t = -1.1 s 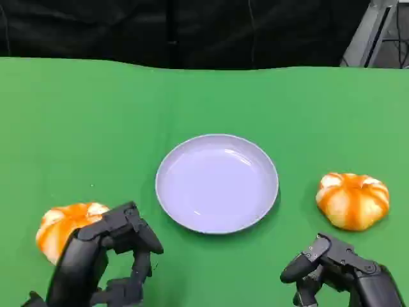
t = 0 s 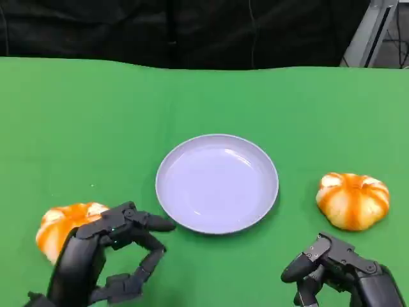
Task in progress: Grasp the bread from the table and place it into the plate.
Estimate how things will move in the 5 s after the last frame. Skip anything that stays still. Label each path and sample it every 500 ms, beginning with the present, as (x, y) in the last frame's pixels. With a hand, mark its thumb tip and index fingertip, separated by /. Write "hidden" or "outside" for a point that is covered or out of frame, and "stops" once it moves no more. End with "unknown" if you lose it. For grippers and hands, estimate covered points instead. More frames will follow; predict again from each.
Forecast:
orange-striped croissant bread: (73, 233) (73, 233) (73, 233) (73, 233) (82, 231) (112, 211) (153, 169) (238, 137) (245, 153) (226, 174) (219, 171)
left robot hand: (161, 251)/(174, 226) (138, 251)/(145, 206) (115, 252)/(116, 187) (101, 247)/(98, 191) (102, 241)/(100, 207) (125, 225)/(127, 199) (158, 190)/(164, 164) (228, 168)/(241, 146) (230, 180)/(245, 161) (212, 200)/(227, 179) (201, 203)/(224, 153)
right robot hand: (306, 276)/(283, 278) (305, 276)/(282, 278) (303, 276)/(280, 278) (302, 275)/(280, 277) (302, 275)/(279, 277) (302, 276)/(279, 278) (302, 274)/(280, 276) (300, 277)/(277, 279) stops

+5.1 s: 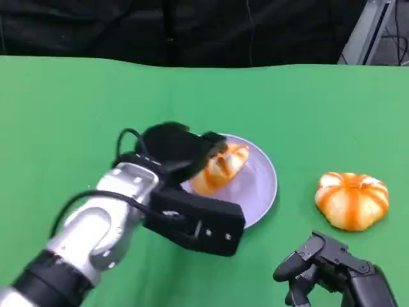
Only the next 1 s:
orange-striped croissant bread: (218, 169) (235, 184) (238, 187)
left robot hand: (199, 203)/(224, 146) (198, 221)/(216, 135) (167, 226)/(186, 185)

